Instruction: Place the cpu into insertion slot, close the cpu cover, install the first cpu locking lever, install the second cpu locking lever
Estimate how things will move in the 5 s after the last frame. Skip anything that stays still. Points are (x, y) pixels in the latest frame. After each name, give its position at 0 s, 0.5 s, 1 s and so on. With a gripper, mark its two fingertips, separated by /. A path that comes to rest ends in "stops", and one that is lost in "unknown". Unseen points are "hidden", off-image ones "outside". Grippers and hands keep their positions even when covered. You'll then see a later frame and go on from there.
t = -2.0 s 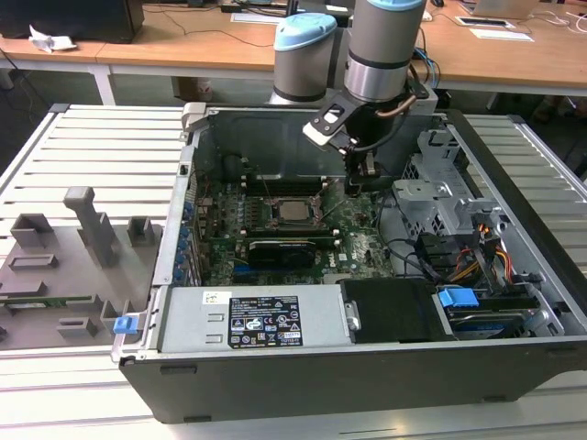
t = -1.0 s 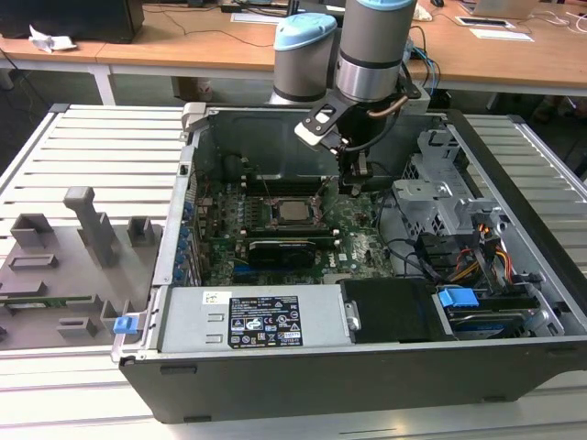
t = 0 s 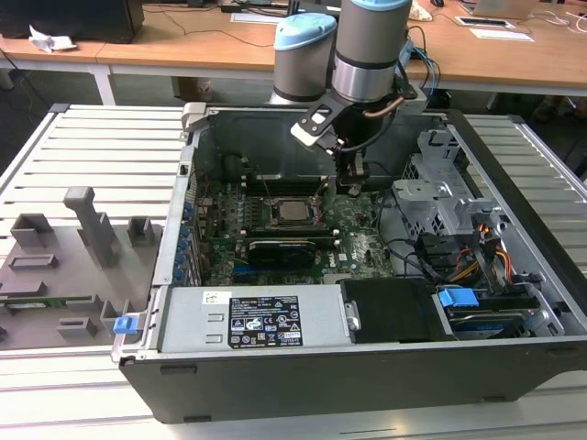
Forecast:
metal CPU socket cover: (326, 196) (325, 196) (324, 196) (322, 196) (320, 196) (319, 195) (317, 195) (316, 195) (315, 195) (303, 200) (294, 210)
gripper: (341, 195)/(341, 195) (340, 195)/(340, 195) (339, 195)/(339, 195) (337, 195)/(337, 195) (335, 195)/(335, 195) (331, 195)/(331, 195) (329, 195)/(329, 195) stops

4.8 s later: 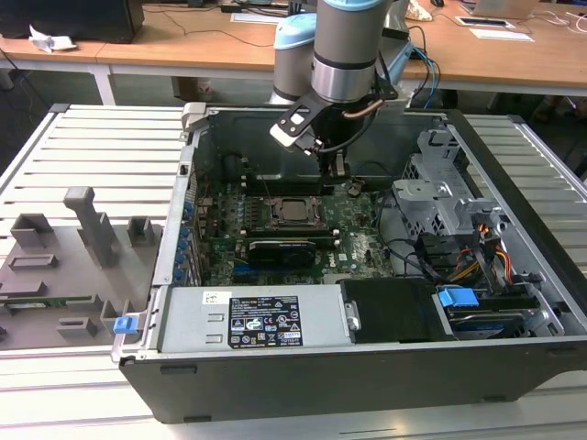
gripper: (325, 196)/(325, 195) (324, 196)/(324, 195) (323, 196)/(323, 195) (323, 196)/(322, 195) (322, 196)/(322, 195) (321, 196)/(321, 195) (321, 196)/(321, 195) (321, 196)/(320, 195) (320, 196)/(320, 195) (320, 196)/(320, 195) (314, 198)/(314, 198)

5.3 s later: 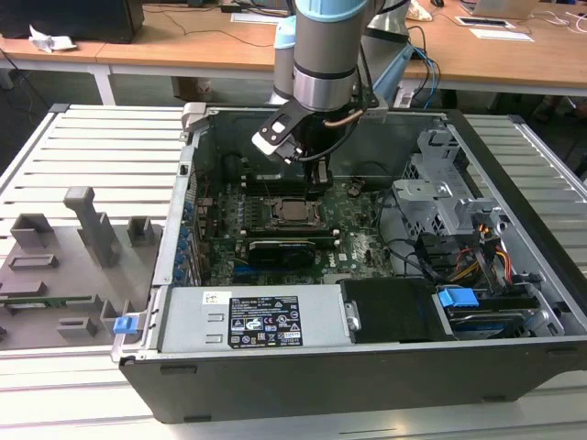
gripper: (311, 201)/(311, 201) (303, 204)/(303, 204) (296, 205)/(296, 205) (291, 208)/(291, 208) (289, 208)/(289, 208) (284, 209)/(284, 208) (281, 210)/(281, 210) (280, 213)/(280, 213) (281, 213)/(281, 213) (282, 208)/(282, 208) (286, 208)/(286, 208)

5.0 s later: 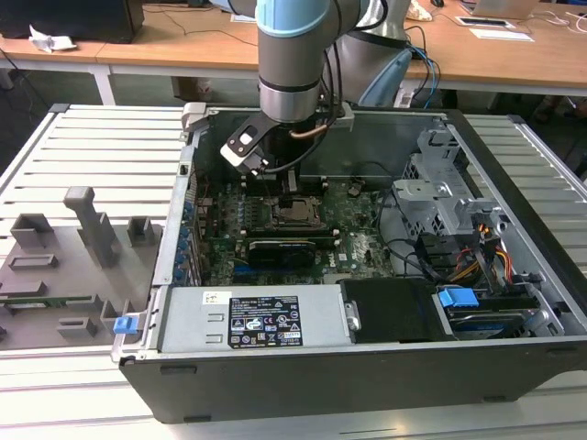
gripper: (286, 208)/(286, 208) (289, 208)/(289, 208) (292, 208)/(292, 208) (293, 208)/(293, 207) (294, 203)/(294, 203) (294, 199)/(294, 199) (295, 195)/(294, 194) (295, 188)/(295, 188) (296, 185)/(295, 185) (296, 181)/(296, 180) (297, 174)/(297, 173)

